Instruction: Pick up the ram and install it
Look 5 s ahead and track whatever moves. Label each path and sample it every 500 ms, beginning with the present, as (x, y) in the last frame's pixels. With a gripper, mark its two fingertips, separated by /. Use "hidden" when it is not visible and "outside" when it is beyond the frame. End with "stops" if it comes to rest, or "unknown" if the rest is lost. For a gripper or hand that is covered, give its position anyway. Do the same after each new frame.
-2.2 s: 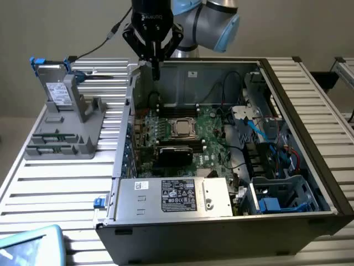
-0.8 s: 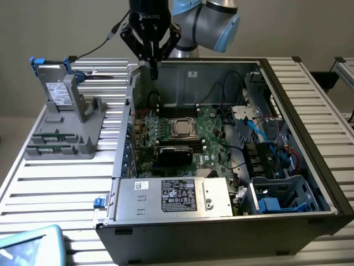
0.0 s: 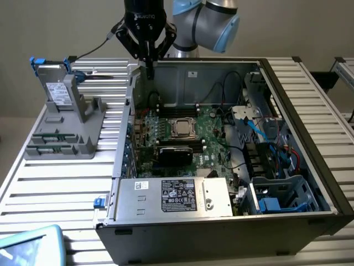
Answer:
black Robotiq gripper: (149, 79)/(152, 79) (146, 79)/(149, 79) (143, 79)/(146, 79) (139, 79)/(142, 79) (135, 79)/(138, 79) (131, 79)/(135, 79) (126, 79)/(129, 79) (120, 78)/(124, 78) (115, 78)/(118, 78) (108, 78)/(111, 78) (100, 78)/(104, 78)

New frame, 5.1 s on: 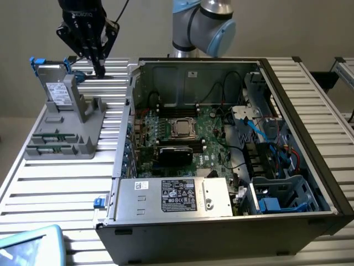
black Robotiq gripper: (99, 78)/(102, 78) (92, 78)/(95, 78) (85, 78)/(88, 78) (79, 78)/(82, 78) (73, 78)/(76, 78) (69, 78)/(72, 78) (65, 78)/(69, 78) (62, 78)/(65, 78) (58, 79)/(61, 79) (53, 79)/(56, 79) (48, 79)/(52, 79)

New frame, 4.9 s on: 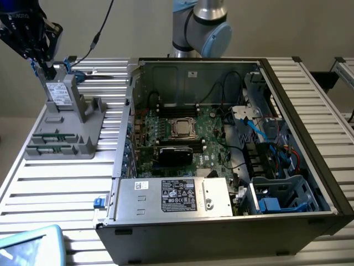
black Robotiq gripper: (49, 79)/(53, 79) (44, 80)/(47, 80) (39, 81)/(42, 81) (34, 81)/(37, 81) (29, 81)/(33, 81) (27, 81)/(30, 81) (24, 81)/(28, 81) (23, 82)/(26, 82) stops

